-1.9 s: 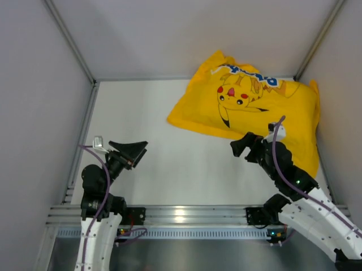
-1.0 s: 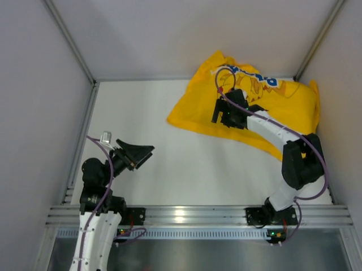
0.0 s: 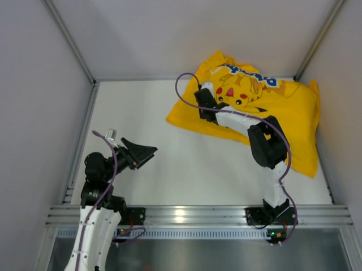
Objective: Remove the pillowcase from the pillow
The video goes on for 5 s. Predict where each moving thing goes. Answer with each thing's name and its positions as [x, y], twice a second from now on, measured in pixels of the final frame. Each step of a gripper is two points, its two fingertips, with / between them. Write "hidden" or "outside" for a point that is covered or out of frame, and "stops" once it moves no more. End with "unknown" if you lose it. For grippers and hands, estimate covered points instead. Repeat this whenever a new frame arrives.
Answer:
yellow Pikachu pillowcase: [253, 108] [253, 108] [253, 108] [253, 108] [253, 108] [252, 108] [226, 115] [192, 129] [182, 128] [173, 120] [170, 117]
robot's left gripper: [153, 154]/[156, 147] [145, 151]/[152, 145] [150, 127]/[162, 116] [162, 126]/[170, 116] [166, 121]/[170, 115] [168, 117]/[168, 117] [133, 124]/[133, 124] [95, 132]/[95, 132] [108, 145]/[108, 145] [113, 149]/[113, 149] [114, 149]/[114, 149]
robot's right gripper: [205, 113]/[205, 113] [186, 130]/[198, 128] [221, 113]/[236, 117] [228, 118]/[243, 121] [232, 120]/[247, 123] [236, 118]/[251, 122] [230, 129]/[245, 133] [234, 144]/[249, 149] [217, 156]/[230, 159] [220, 126]/[234, 130] [227, 150]/[242, 152]

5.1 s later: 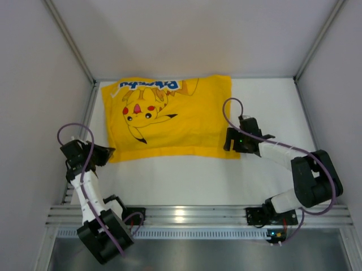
yellow Pikachu pillowcase: [170, 117] [170, 119] [175, 123] [181, 129] [181, 147] [190, 165] [192, 147] [193, 143] stops
robot's left gripper: [114, 149]/[114, 149] [115, 148]/[115, 148] [117, 133]/[117, 133] [103, 101]/[103, 101] [92, 81]/[92, 81] [91, 79]/[91, 79] [121, 113]/[127, 105] [118, 119]/[130, 109] [140, 142]/[150, 135] [139, 144]/[151, 137] [141, 146]/[150, 140]
robot's right gripper: [224, 148]/[239, 149] [222, 152]/[222, 152] [235, 136]/[235, 136] [249, 125]/[250, 125] [276, 113]/[276, 113] [296, 97]/[296, 97] [249, 94]/[265, 98] [212, 117]/[233, 114] [177, 141]/[197, 137] [168, 150]/[188, 145] [160, 149]/[180, 145]

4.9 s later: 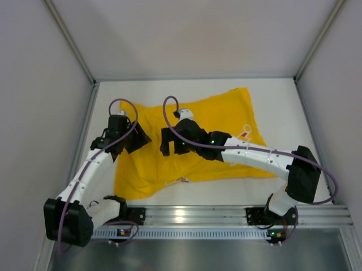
yellow Pikachu pillowcase: [193, 143] [193, 143] [193, 143] [193, 143] [193, 143] [193, 143] [197, 141] [207, 140] [212, 142] stops
white pillow with green band: hidden hidden hidden hidden hidden [190, 142] [194, 141] [202, 139] [206, 141] stops
robot's left gripper: [141, 146]/[151, 140] [138, 144]/[152, 136] [143, 139]/[155, 132] [146, 139]/[150, 138] [145, 142]/[145, 142] [143, 143]/[143, 143] [139, 146]/[139, 146] [151, 153]/[151, 153] [160, 166]/[160, 166] stops
robot's right gripper: [161, 149]/[180, 145] [160, 149]/[179, 145] [160, 149]/[179, 145] [159, 150]/[178, 146] [149, 144]/[168, 141] [161, 146]/[166, 146] [196, 147]/[197, 147] [215, 142]/[215, 142] [189, 153]/[207, 147] [164, 155]/[181, 145] [163, 165]/[179, 154]

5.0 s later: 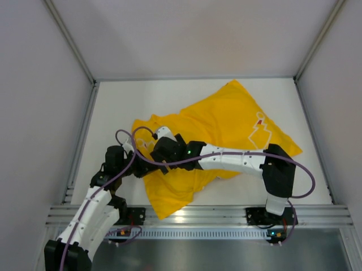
yellow Pikachu pillowcase: [213, 143] [213, 143] [212, 143] [211, 141] [209, 140] [208, 139] [210, 135] [210, 135] [208, 135] stops
white pillow with green band: [208, 142] [208, 142] [207, 142] [206, 140] [205, 139] [205, 138] [206, 135] [206, 135] [204, 135] stops
robot's left gripper: [159, 167]/[159, 167] [159, 168]/[159, 168] [159, 168]/[159, 168] [160, 165]/[160, 165] [160, 166]/[160, 166] [156, 168]/[156, 168] [151, 173]/[161, 166] [152, 160]/[162, 150] [156, 160]/[166, 150] [160, 159]/[163, 156] [160, 159]/[160, 159]
robot's right gripper: [163, 166]/[179, 154] [166, 168]/[181, 156] [174, 160]/[175, 159] [174, 151]/[174, 151] [174, 144]/[174, 144] [173, 147]/[173, 147] [171, 139]/[171, 139] [169, 140]/[169, 140] [167, 139]/[167, 139] [166, 141]/[166, 141] [165, 142]/[165, 142]

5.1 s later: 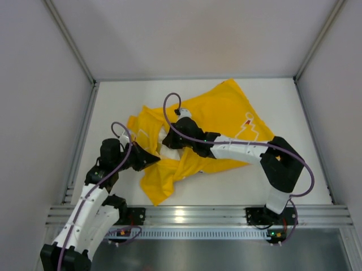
yellow Pikachu pillowcase: [206, 137] [201, 136] [197, 131] [201, 136] [216, 149] [226, 153] [226, 153] [226, 153] [227, 155] [228, 157] [229, 157]
white pillow with green band: [201, 135] [197, 134] [195, 130] [202, 136] [215, 147] [224, 151] [224, 151] [224, 152] [224, 154] [224, 157] [226, 157]
robot's left gripper: [160, 159]/[160, 159] [159, 165]/[159, 165] [160, 170]/[160, 170] [156, 171]/[156, 171] [149, 164]/[158, 156] [150, 158]/[163, 150] [164, 151]/[176, 148] [167, 154]/[182, 152] [175, 149]/[175, 149] [159, 140]/[159, 140] [159, 142]/[159, 142]
robot's right gripper: [164, 141]/[164, 141] [161, 142]/[162, 142] [163, 128]/[164, 128] [183, 138]/[184, 138] [194, 151]/[194, 151] [196, 158]/[196, 158] [195, 158]/[196, 158] [196, 159]/[196, 159] [198, 163]/[198, 163] [206, 165]/[207, 165] [211, 169]/[212, 169]

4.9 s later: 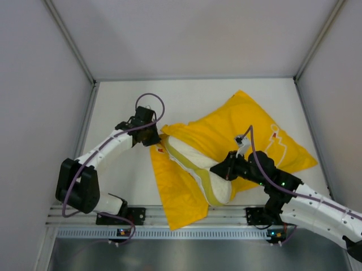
yellow Pikachu pillowcase: [228, 157] [234, 155] [235, 156] [235, 156] [235, 153] [231, 148] [225, 145] stops
white pillow with green band: [226, 158] [229, 157] [230, 159] [229, 159] [227, 154] [222, 147] [216, 143] [215, 144] stops
robot's left gripper: [158, 142]/[158, 142] [164, 134]/[171, 131] [142, 130]/[159, 123] [146, 148]/[162, 141] [168, 160]/[185, 158] [172, 172]/[186, 170] [178, 171]/[192, 169] [187, 170]/[188, 169] [184, 170]/[185, 170] [183, 170]/[184, 170] [181, 170]/[182, 170]
robot's right gripper: [211, 168]/[211, 168] [212, 169]/[213, 169] [211, 173]/[211, 173] [210, 174]/[210, 174] [205, 167]/[205, 167] [194, 155]/[195, 155] [186, 148]/[187, 148] [184, 148]/[186, 149] [186, 151]/[198, 149] [201, 166]/[211, 165] [204, 164]/[204, 164]

